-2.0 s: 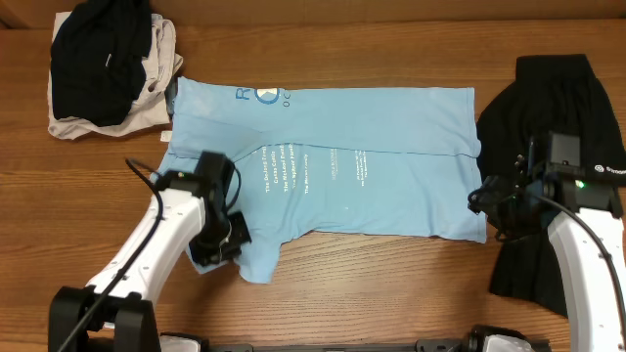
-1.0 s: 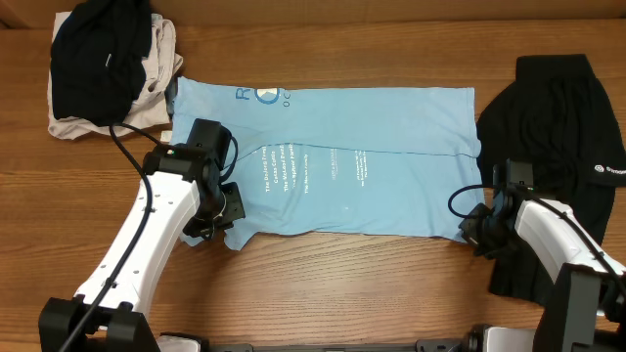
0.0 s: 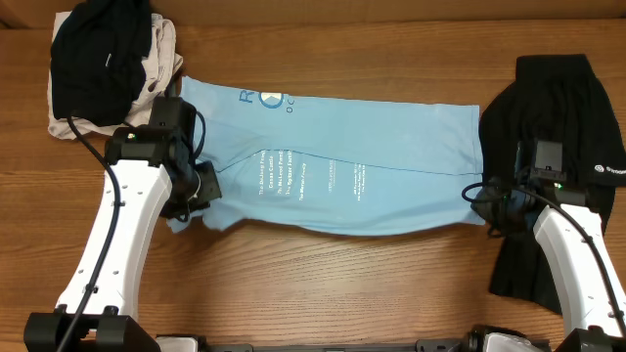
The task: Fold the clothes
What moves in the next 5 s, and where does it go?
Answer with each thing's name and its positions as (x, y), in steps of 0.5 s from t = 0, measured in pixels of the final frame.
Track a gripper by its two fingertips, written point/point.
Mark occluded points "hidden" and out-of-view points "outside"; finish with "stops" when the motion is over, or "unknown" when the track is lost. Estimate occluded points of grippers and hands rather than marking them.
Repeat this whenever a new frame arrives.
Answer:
light blue T-shirt: (321, 160) (318, 146) stops
robot's left gripper: (201, 200)/(201, 200) (200, 148)/(200, 148) (199, 129)/(222, 124) (182, 131)/(229, 122) (187, 132)/(234, 123) (187, 133)/(234, 124) (187, 133)/(234, 124) (187, 137)/(234, 129) stops
robot's right gripper: (484, 210)/(484, 210) (487, 175)/(488, 175) (470, 153)/(487, 165) (486, 137)/(514, 157) (493, 161)/(495, 163) (508, 164)/(510, 166) (542, 174)/(547, 180) (532, 135)/(555, 168) (460, 134)/(501, 148) (472, 146)/(488, 152) (466, 156)/(484, 163)

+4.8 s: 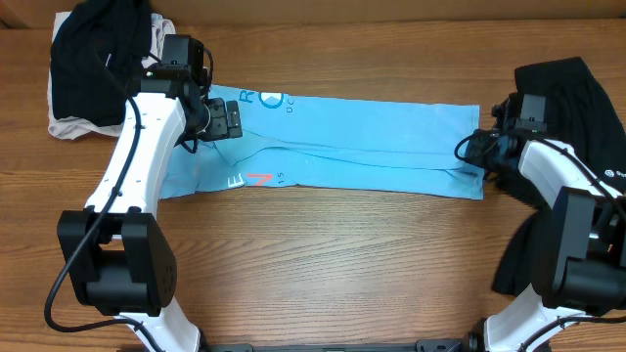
light blue T-shirt: (315, 144) (315, 144) (325, 147) (335, 151) (337, 153) (315, 152) (302, 152) stops
robot's left gripper: (187, 137)/(234, 130) (187, 137)/(234, 130) (187, 137)/(234, 130) (186, 139)/(233, 133) (183, 140)/(232, 137) (177, 131)/(226, 130) (177, 127)/(226, 126) stops
robot's right gripper: (469, 152)/(484, 158) (462, 151)/(489, 160) (472, 159)/(476, 160) (500, 167)/(500, 167) (500, 140)/(500, 140) (391, 118)/(392, 118) (340, 134)/(340, 134) (306, 140)/(339, 140) (349, 133)/(375, 140) (344, 159)/(362, 165) (344, 145)/(347, 146)

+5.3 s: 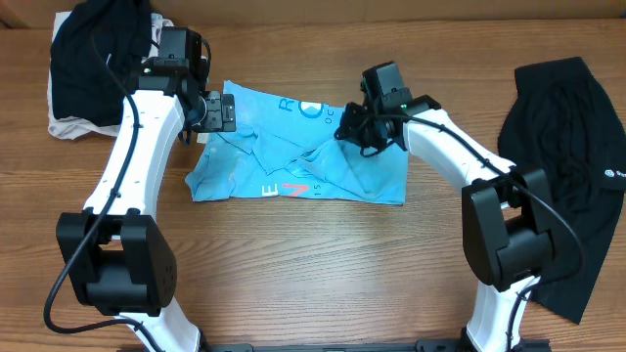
robot's left gripper: (178, 122)/(226, 121) (178, 122)/(226, 121) (178, 122)/(226, 121) (177, 122)/(226, 121) (178, 122)/(226, 121) (178, 121)/(226, 120) (178, 122)/(226, 120) (178, 127)/(226, 126) (210, 132)/(251, 140) (207, 133)/(247, 139) (202, 132)/(240, 140)
robot's right gripper: (340, 126)/(342, 127) (318, 91)/(353, 103) (331, 132)/(354, 134) (328, 142)/(345, 141) (335, 145)/(336, 145) (342, 138)/(342, 138) (293, 174)/(299, 170) (271, 192)/(297, 177) (340, 149)/(375, 149) (352, 152)/(389, 152) (352, 152)/(389, 152)

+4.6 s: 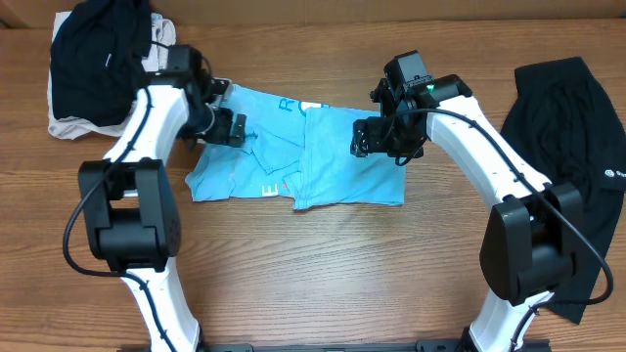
light blue T-shirt: (300, 153) (300, 153) (302, 154) (306, 156) (310, 158) (309, 158) (310, 157) (333, 158) (348, 157) stops
robot's left gripper: (201, 133)/(241, 139) (203, 133)/(241, 141) (206, 142)/(243, 149) (223, 146)/(245, 149) (246, 162)/(247, 162) (236, 146)/(237, 145) (249, 140)/(250, 140) (308, 129)/(308, 130) (359, 140)/(360, 140) (358, 129)/(382, 137) (345, 97)/(390, 107)
robot's right gripper: (352, 152)/(389, 152) (352, 152)/(389, 153) (354, 153)/(388, 153) (360, 150)/(385, 150) (364, 148)/(380, 149) (370, 152)/(370, 152) (370, 164)/(370, 164) (371, 164)/(371, 164) (371, 162)/(371, 162) (446, 87)/(448, 88) (473, 100)/(478, 103)

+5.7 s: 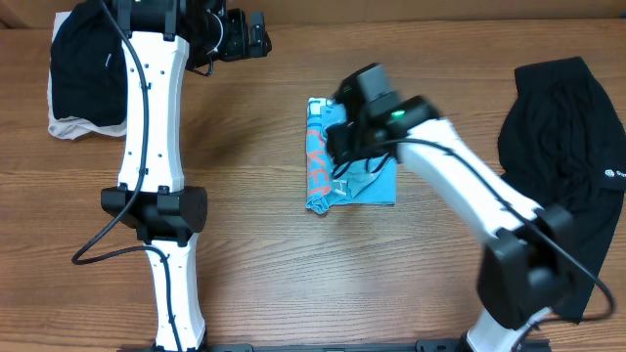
robot's left gripper: (223, 54)/(270, 46) (220, 56)/(267, 50) (219, 59)/(266, 53) (217, 59)/(265, 54) (214, 58)/(262, 54) (213, 58)/(262, 53) (213, 59)/(261, 55) (213, 59)/(261, 55) (212, 59)/(261, 55) (213, 65)/(262, 61) (247, 73)/(297, 78)
robot's right gripper: (328, 152)/(350, 146) (328, 161)/(348, 153) (342, 145)/(343, 145) (388, 165)/(388, 165) (400, 184)/(422, 186) (347, 149)/(369, 144) (332, 145)/(346, 142) (341, 138)/(341, 138) (402, 82)/(402, 82) (416, 87)/(459, 98) (433, 101)/(479, 121)

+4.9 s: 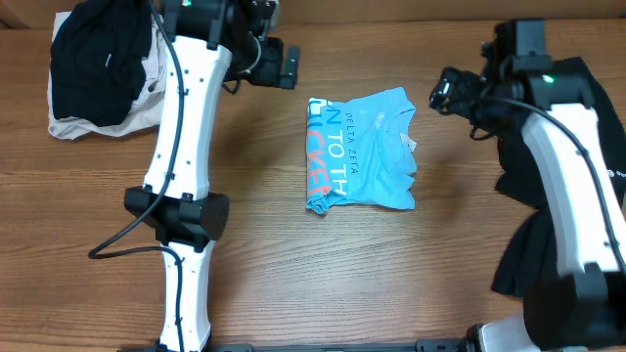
light blue T-shirt: (359, 151) (359, 151) (359, 151) (359, 151) (329, 153) (299, 155) (285, 155) (285, 155) (285, 155) (281, 154) (277, 152)
robot's left gripper: (245, 75)/(295, 79) (279, 105)/(332, 120) (299, 137)/(344, 150) (301, 156)/(339, 176) (289, 161)/(324, 185) (216, 147)/(256, 164) (225, 121)/(267, 137) (290, 147)/(325, 172) (287, 169)/(320, 195) (292, 162)/(301, 170) (279, 148)/(280, 149)
robot's right gripper: (430, 100)/(476, 119) (444, 113)/(491, 136) (487, 117)/(533, 144) (488, 115)/(535, 140) (489, 114)/(537, 138) stops

